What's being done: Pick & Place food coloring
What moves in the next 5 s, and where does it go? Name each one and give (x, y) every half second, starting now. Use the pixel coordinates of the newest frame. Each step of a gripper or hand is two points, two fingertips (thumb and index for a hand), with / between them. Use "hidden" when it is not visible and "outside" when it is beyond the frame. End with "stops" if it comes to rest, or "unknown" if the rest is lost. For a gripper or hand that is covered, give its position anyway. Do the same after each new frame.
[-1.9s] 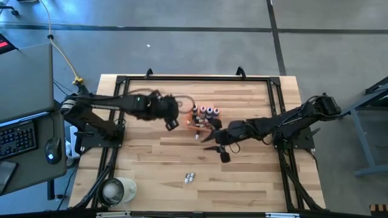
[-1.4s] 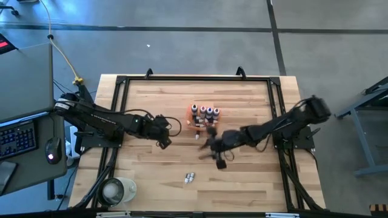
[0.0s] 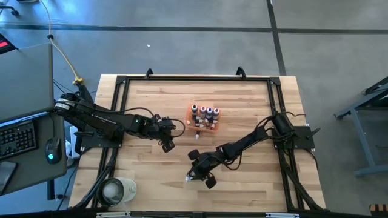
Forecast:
small white-capped food coloring bottle: (190, 177) (188, 174) (188, 172) (192, 159) (197, 137) (199, 118) (200, 121) stops
robot's left gripper: (171, 130)/(174, 137) (171, 130)/(175, 136) (171, 129)/(175, 136) (171, 129)/(174, 136) (171, 129)/(174, 136) (172, 130)/(175, 137) (172, 131)/(175, 138) (176, 132)/(180, 138) (185, 137)/(188, 143) (192, 132)/(197, 136) (199, 132)/(203, 136)
robot's right gripper: (194, 177)/(191, 173) (192, 176)/(190, 171) (196, 173)/(193, 168) (194, 173)/(192, 169) (195, 160)/(194, 157) (208, 119)/(208, 116) (205, 123)/(205, 118) (200, 145)/(200, 140) (210, 139)/(211, 134) stops

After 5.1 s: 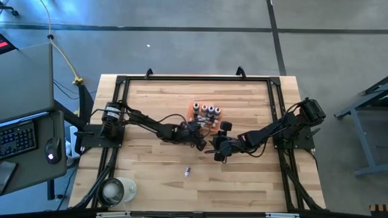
robot's left gripper: (199, 132)/(204, 136) (198, 133)/(201, 138) (202, 135)/(203, 137) (200, 116)/(202, 119) (203, 117)/(205, 120) (206, 119)/(207, 121) (204, 118)/(207, 124) (177, 113)/(179, 120) (166, 134)/(169, 140) (166, 138)/(168, 145) (166, 138)/(168, 145)
robot's right gripper: (209, 140)/(210, 136) (210, 141)/(210, 136) (210, 141)/(210, 136) (210, 155)/(210, 150) (210, 156)/(210, 151) (210, 156)/(210, 151) (210, 156)/(210, 151) (207, 157)/(206, 152) (198, 174)/(196, 169) (186, 178)/(183, 173) (188, 174)/(185, 170)

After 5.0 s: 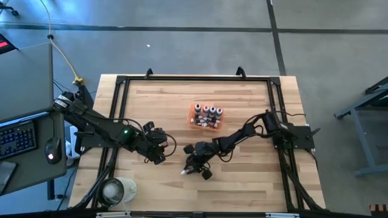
small blue food coloring bottle: (186, 171) (186, 168) (197, 134) (202, 123) stops
robot's left gripper: (166, 138)/(168, 145) (166, 138)/(168, 145) (166, 136)/(169, 143) (166, 135)/(169, 142) (144, 111)/(147, 118) (152, 125)/(151, 133) (148, 128)/(147, 135) (153, 131)/(152, 139) stops
robot's right gripper: (188, 174)/(185, 170) (185, 171)/(184, 169) (196, 135)/(196, 133) (210, 121)/(211, 117) (219, 117)/(218, 112) (238, 123)/(239, 118) (250, 127)/(250, 123) (245, 130)/(244, 126) stops

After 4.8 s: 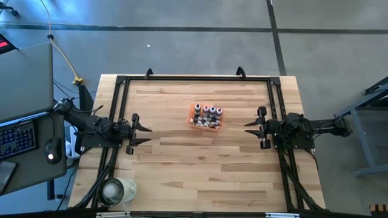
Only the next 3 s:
gloved human hand: outside outside outside outside (1, 210)/(8, 193) (40, 148)/(47, 140) (44, 148)/(51, 140)
robot's left gripper: (153, 132)/(152, 140) (152, 131)/(150, 139) (152, 129)/(151, 137) (153, 124)/(153, 131) stops

